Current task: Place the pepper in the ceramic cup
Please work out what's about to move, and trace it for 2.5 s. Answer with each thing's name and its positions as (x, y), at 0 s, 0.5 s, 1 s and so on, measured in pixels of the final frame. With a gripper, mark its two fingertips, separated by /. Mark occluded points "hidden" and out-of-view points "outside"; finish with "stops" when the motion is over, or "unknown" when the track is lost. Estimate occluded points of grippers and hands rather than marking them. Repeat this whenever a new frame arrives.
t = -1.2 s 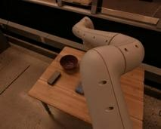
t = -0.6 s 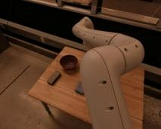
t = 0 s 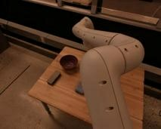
robot's right gripper: (94, 52)/(96, 52) (94, 52)/(96, 53) (94, 52)/(96, 53) (94, 53)/(96, 53) (90, 52)/(101, 53) (88, 52)/(103, 53)

